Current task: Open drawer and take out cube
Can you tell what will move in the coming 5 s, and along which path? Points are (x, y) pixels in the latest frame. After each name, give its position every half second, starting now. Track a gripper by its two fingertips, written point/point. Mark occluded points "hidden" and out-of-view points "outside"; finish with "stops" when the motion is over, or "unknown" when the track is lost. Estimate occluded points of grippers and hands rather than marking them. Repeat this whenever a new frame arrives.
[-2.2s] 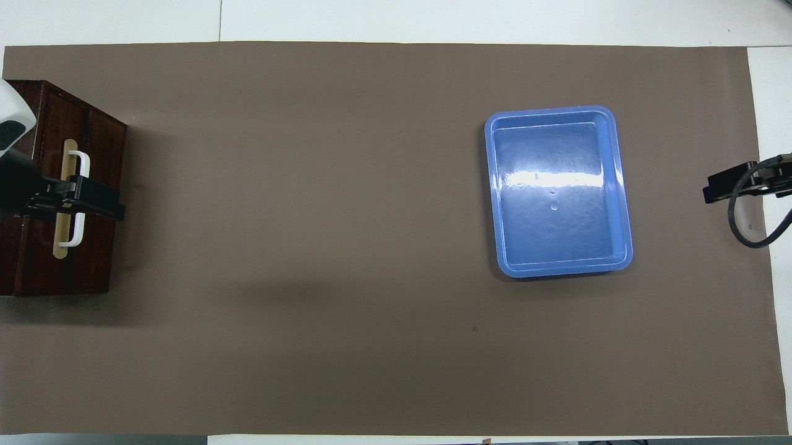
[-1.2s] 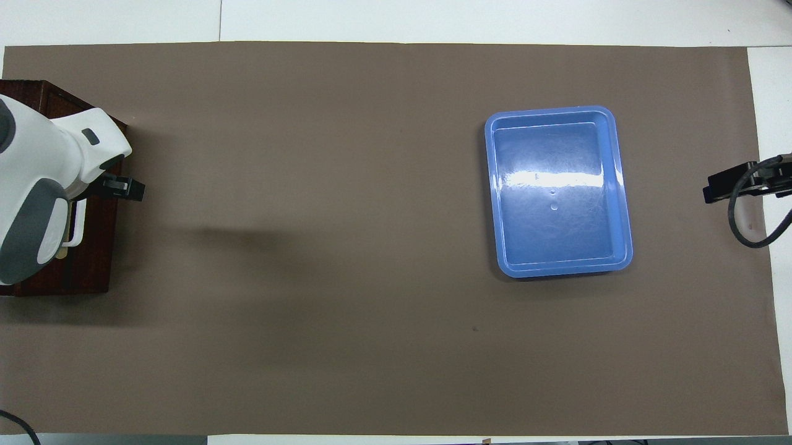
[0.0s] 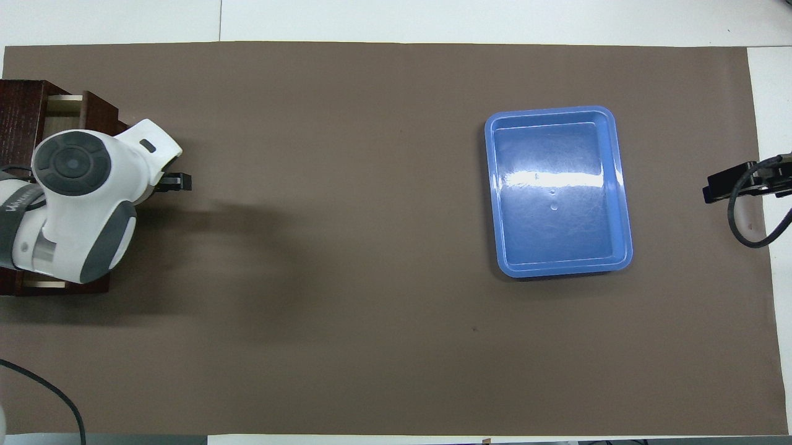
wooden drawer with white handle: (49, 190) (86, 190) (102, 189) stops
yellow cube: hidden hidden (130, 203) (130, 203) (130, 203) (159, 194) (210, 178) (290, 178) (373, 190) (378, 190) (385, 190)
robot's left gripper: (177, 183)/(123, 183) (239, 186)/(188, 189) (194, 160)/(136, 177) (99, 148)/(73, 196) (128, 179)/(110, 227) (110, 172)/(102, 202) (192, 160)/(193, 194) (329, 171)/(341, 203) (355, 178)/(367, 208) (361, 174)/(373, 204) (367, 177)/(379, 207)
robot's right gripper: (776, 189)/(710, 194) (776, 189)/(710, 194) (776, 189)/(710, 194) (776, 189)/(710, 194) (776, 189)/(710, 194) (776, 189)/(710, 194) (780, 193)/(714, 199) (774, 206)/(709, 210) (653, 239)/(607, 209) (538, 236)/(504, 199) (462, 213)/(434, 170)

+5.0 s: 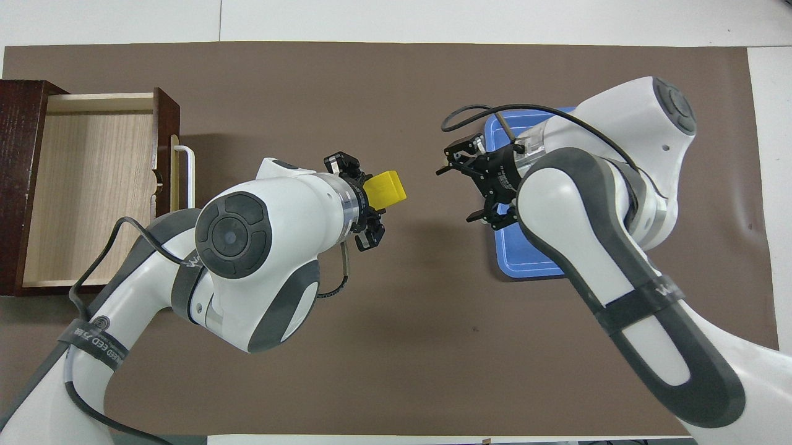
wooden drawer with white handle: (104, 189) (104, 189) (104, 189) (104, 189) (104, 189) (104, 189) (104, 189) (104, 189) (104, 189) (99, 190) (72, 190)
yellow cube: (384, 189) (397, 199) (400, 198) (400, 198) (401, 197) (400, 197) (400, 196) (404, 195) (424, 193) (515, 175) (556, 189)
robot's left gripper: (367, 177)/(379, 207) (381, 186)/(392, 215) (383, 184)/(394, 213) (383, 184)/(394, 213) (383, 184)/(394, 213) (382, 184)/(394, 213) (383, 184)/(394, 212) (377, 181)/(390, 215) (265, 153)/(277, 203) (186, 147)/(183, 197) (152, 150)/(144, 199)
robot's right gripper: (467, 215)/(439, 172) (425, 201)/(398, 158) (419, 208)/(391, 165) (414, 214)/(386, 172) (414, 215)/(386, 172) (414, 211)/(393, 178) (412, 208)/(395, 181) (418, 204)/(402, 178) (436, 201)/(420, 175) (539, 180)/(526, 153) (558, 200)/(546, 175)

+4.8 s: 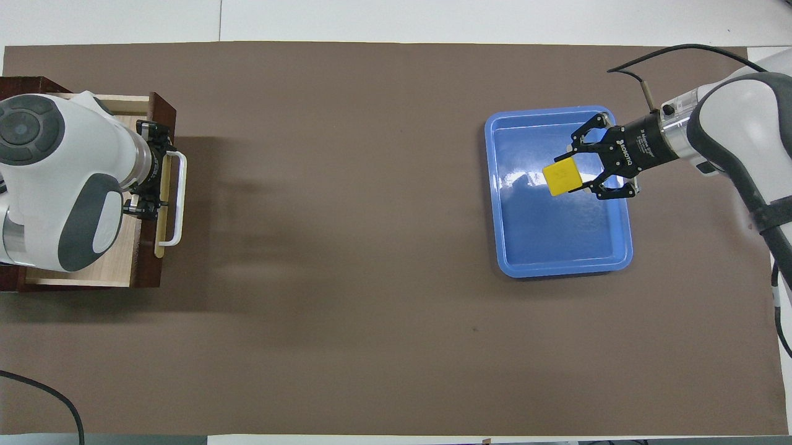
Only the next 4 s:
wooden drawer with white handle: (93, 190) (48, 190) (29, 192) stops
yellow cube: (563, 177) (548, 204) (533, 220) stops
robot's left gripper: (168, 149)/(161, 199) (93, 152)/(81, 201) (78, 158)/(59, 206) (105, 180)/(58, 219) (103, 220)/(37, 234) (124, 217)/(58, 226) (107, 211)/(42, 214) stops
robot's right gripper: (568, 187)/(556, 160) (548, 218)/(537, 194) (535, 230)/(526, 206) (533, 234)/(526, 210) (534, 239)/(524, 198) (536, 229)/(527, 186) (582, 215)/(560, 169) (671, 187)/(622, 169) (768, 194)/(699, 198)

